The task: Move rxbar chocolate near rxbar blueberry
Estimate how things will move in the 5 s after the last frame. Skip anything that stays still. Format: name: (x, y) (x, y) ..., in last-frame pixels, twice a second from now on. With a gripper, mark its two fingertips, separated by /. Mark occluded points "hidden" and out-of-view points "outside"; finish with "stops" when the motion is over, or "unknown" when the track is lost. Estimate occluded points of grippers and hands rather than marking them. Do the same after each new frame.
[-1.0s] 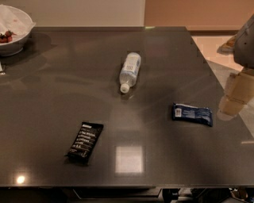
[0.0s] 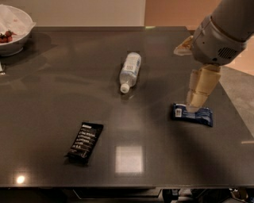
black chocolate RXBAR: (85, 142) (85, 142) (85, 142) (85, 142) (85, 142) (85, 142) (85, 142) (85, 141) (85, 140) (88, 137) (98, 131)
robot gripper: (174, 52)/(191, 111) (145, 57)/(170, 112) (117, 68)/(152, 119) (93, 81)/(138, 127) (74, 94)/(126, 134) (62, 105)/(117, 141) (59, 118)/(111, 146) (63, 129)/(103, 148) (75, 137)/(92, 145) (79, 135)/(95, 142) (89, 127)/(105, 135)

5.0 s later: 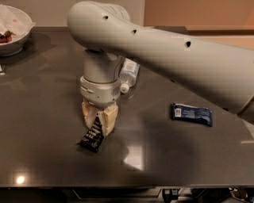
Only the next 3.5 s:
black chocolate RXBAR: (98, 131) (115, 119) (133, 107) (148, 98) (159, 94) (170, 90) (169, 88) (172, 89)
robot gripper: (89, 127)/(105, 135) (108, 114)/(122, 123) (126, 102)/(138, 110) (142, 92)/(153, 101) (153, 88)/(164, 97) (164, 85)/(175, 94) (164, 80)/(173, 90) (157, 70)/(180, 95)

